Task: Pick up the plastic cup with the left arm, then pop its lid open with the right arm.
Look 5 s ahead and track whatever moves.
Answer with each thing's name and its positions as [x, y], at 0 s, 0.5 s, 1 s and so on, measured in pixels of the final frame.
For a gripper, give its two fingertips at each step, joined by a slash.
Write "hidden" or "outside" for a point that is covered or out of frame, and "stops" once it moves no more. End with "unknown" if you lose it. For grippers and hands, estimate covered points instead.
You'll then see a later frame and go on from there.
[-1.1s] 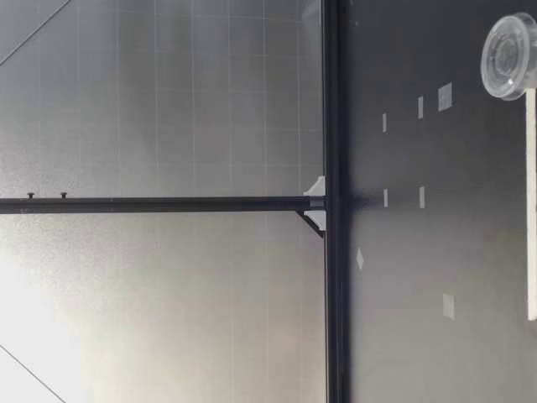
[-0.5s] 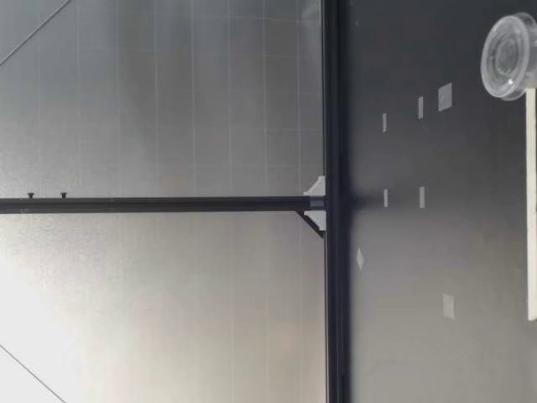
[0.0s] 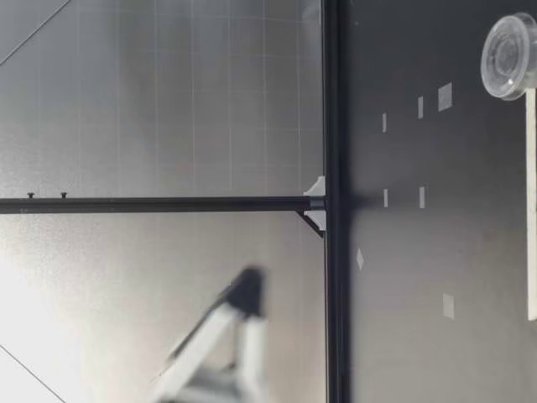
clear plastic cup: [516, 57] [516, 57] [516, 57] [516, 57] [517, 54] [519, 51] [523, 52] [526, 59] [478, 72] [231, 161] [196, 171]
clear plastic lid: [506, 56] [506, 56] [506, 56] [506, 56] [508, 45] [510, 34] [519, 31] [522, 38] [471, 54] [213, 154] [221, 188]
left gripper: [249, 269]/[256, 269] [381, 185]/[411, 180] [477, 141]/[525, 132] [509, 110]/[535, 94] [512, 97]/[535, 82] [515, 84]/[535, 70] [518, 71]/[535, 54] [528, 76]/[535, 63] [487, 89]/[491, 77] [252, 159]/[259, 155] [225, 164]/[226, 161]
right gripper: outside outside outside [459, 29]/[472, 17] [481, 26]/[495, 15] [503, 24]/[518, 13] [521, 24]/[535, 13] [524, 29]/[535, 18] [469, 29]/[496, 23] [212, 42]/[292, 52] outside

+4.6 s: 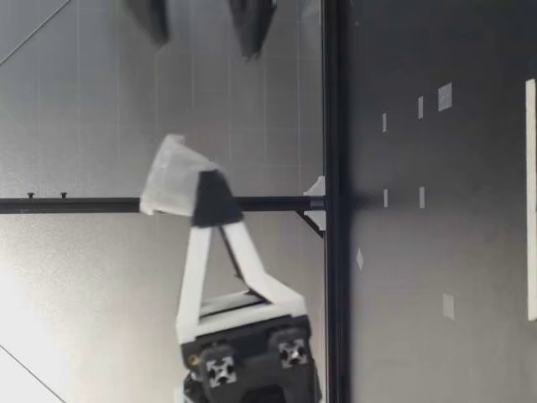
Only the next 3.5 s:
clear plastic cup: [181, 179] [200, 169] [211, 160] [194, 161] [194, 161] [194, 161] [195, 161] [200, 160]
clear plastic lid: [161, 174] [236, 192] [323, 205] [462, 202] stops
left gripper: [205, 173]/[212, 170] [230, 162]/[230, 159] [246, 153]/[241, 150] [227, 153]/[222, 151] [227, 153]/[222, 151] [228, 153]/[223, 151] [229, 153]/[224, 151] [233, 152]/[229, 150]
right gripper: [161, 44]/[251, 58] outside outside [97, 52]/[108, 53] [114, 50]/[125, 51] [130, 46]/[140, 47] [140, 41]/[150, 42] [141, 41]/[151, 42]

